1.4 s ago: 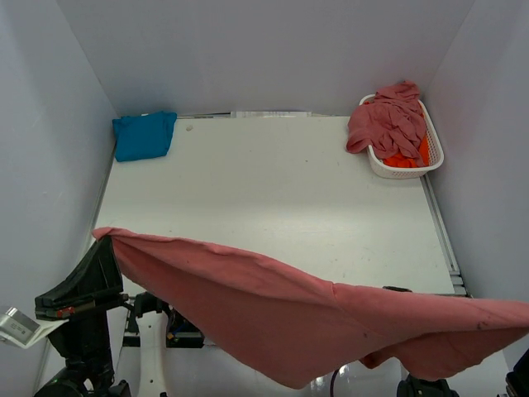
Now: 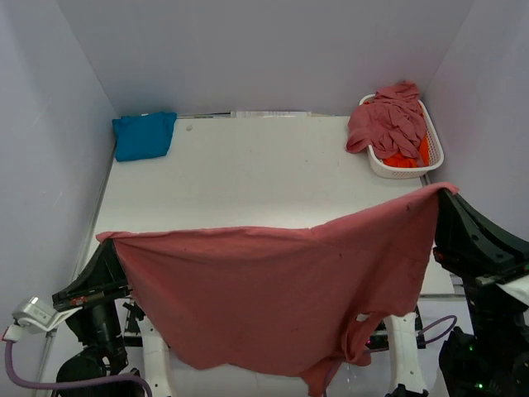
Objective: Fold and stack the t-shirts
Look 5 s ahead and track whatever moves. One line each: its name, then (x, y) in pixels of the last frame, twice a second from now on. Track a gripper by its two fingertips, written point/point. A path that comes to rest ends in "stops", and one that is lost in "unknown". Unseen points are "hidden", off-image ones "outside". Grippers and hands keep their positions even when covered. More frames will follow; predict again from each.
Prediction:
salmon-red t-shirt: (279, 291) (275, 281) (271, 271) (265, 252) (263, 232) (269, 234) (270, 235) (269, 231) (266, 226) (263, 222) (261, 219)
robot's left gripper: (106, 236)/(106, 236) (140, 221)/(140, 221) (149, 210)/(149, 210) (149, 181)/(149, 181) (147, 156)/(147, 156) (171, 163)/(171, 163) (179, 166)/(179, 166) (180, 152)/(180, 152) (183, 160)/(183, 160) (182, 157)/(182, 157) (179, 150)/(179, 150)
robot's right gripper: (447, 180)/(447, 180) (399, 178)/(399, 178) (393, 162)/(393, 162) (384, 131)/(384, 131) (376, 109)/(376, 109) (350, 128)/(350, 128) (340, 131)/(340, 131) (333, 118)/(333, 118) (324, 120)/(324, 120) (320, 121)/(320, 121) (321, 117)/(321, 117)

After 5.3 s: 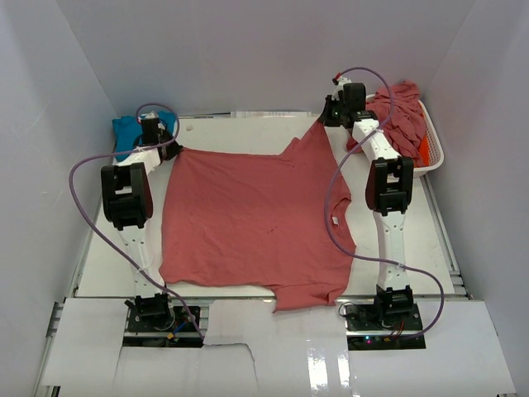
salmon-red t-shirt: (260, 217) (257, 209) (255, 202) stops
robot's left gripper: (181, 149)/(181, 149) (182, 145)/(182, 145) (179, 137)/(179, 137) (180, 132)/(180, 132) (182, 136)/(182, 136) (183, 143)/(183, 143) (181, 144)/(181, 144) (178, 135)/(178, 135) (184, 125)/(184, 125) (183, 136)/(183, 136) (181, 130)/(181, 130)
robot's right gripper: (320, 120)/(321, 120) (322, 115)/(322, 115) (322, 109)/(322, 109) (322, 111)/(322, 111) (320, 113)/(320, 113) (320, 111)/(320, 111) (324, 112)/(324, 112) (328, 114)/(328, 114) (327, 114)/(327, 114) (332, 114)/(332, 114) (333, 120)/(333, 120)

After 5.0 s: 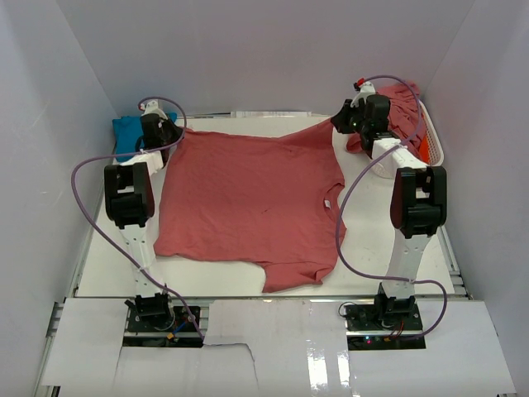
salmon-red t-shirt: (253, 198) (253, 199) (253, 199) (253, 200) (252, 202) (251, 204) (251, 207) (250, 210) stops
robot's left gripper: (181, 130)/(181, 130) (178, 123)/(178, 123) (179, 129)/(179, 129) (177, 133)/(177, 133) (176, 132)/(176, 132) (176, 126)/(176, 126) (181, 129)/(181, 129) (181, 141)/(181, 141) (178, 140)/(178, 140) (176, 144)/(176, 144) (175, 144)/(175, 144)
robot's right gripper: (333, 119)/(333, 119) (335, 118)/(335, 118) (337, 125)/(337, 125) (338, 129)/(338, 129) (334, 132)/(334, 132) (333, 141)/(333, 141) (332, 148)/(332, 148) (330, 157)/(330, 157) (330, 168)/(330, 168) (327, 189)/(327, 189) (325, 200)/(325, 200)

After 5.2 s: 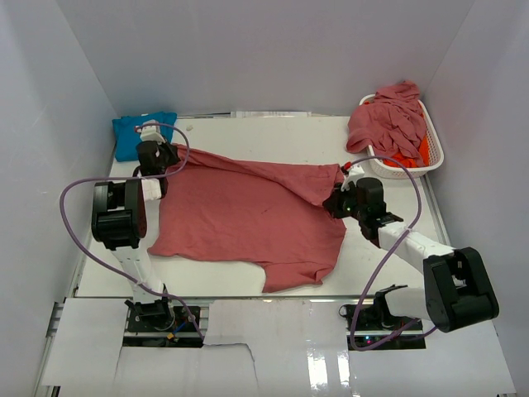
robot's left gripper: (175, 147)/(175, 147) (173, 147)/(173, 147) (172, 146)/(172, 146) (173, 147)/(173, 147) (174, 150)/(174, 150) (174, 150)/(174, 150) (174, 149)/(174, 149) (172, 146)/(172, 146) (157, 153)/(178, 147) (149, 152)/(172, 145) (171, 147)/(172, 146)
robot's right gripper: (324, 203)/(324, 203) (321, 209)/(321, 209) (319, 217)/(341, 216) (290, 172)/(309, 169) (250, 166)/(263, 161) (248, 174)/(248, 174) (246, 174)/(246, 174) (246, 176)/(246, 176) stops

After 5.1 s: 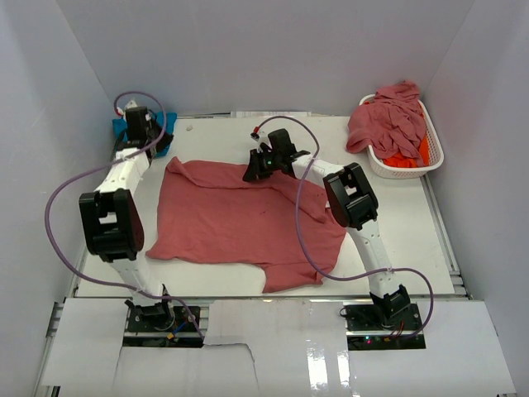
robot's left gripper: (170, 138)/(170, 138) (174, 154)/(184, 146) (174, 160)/(182, 153) (173, 159)/(181, 153) (172, 161)/(181, 156) (174, 160)/(179, 157) (176, 166)/(176, 166) (175, 178)/(175, 178) (168, 177)/(168, 177) (164, 184)/(165, 183) (145, 182)/(153, 175)

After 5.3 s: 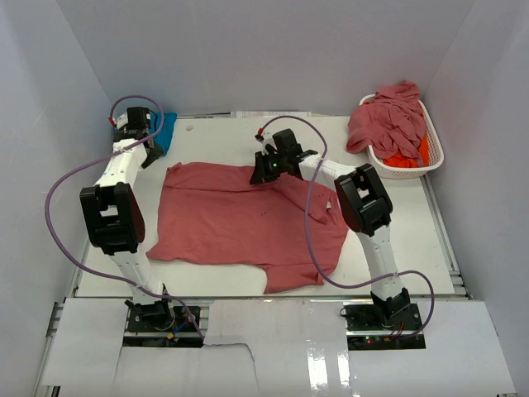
robot's left gripper: (149, 163)/(156, 158) (175, 153)/(183, 148) (179, 150)/(189, 143) (176, 149)/(190, 137) (174, 149)/(190, 135) (175, 150)/(190, 137) (176, 151)/(191, 138) (175, 166)/(190, 154) (171, 161)/(188, 152) (173, 165)/(186, 158) (174, 165)/(184, 161)
robot's right gripper: (251, 182)/(251, 182) (279, 145)/(297, 142) (324, 174)/(346, 177) (327, 171)/(347, 175) (327, 166)/(344, 171) (328, 169)/(339, 173) (335, 170)/(335, 170) stops

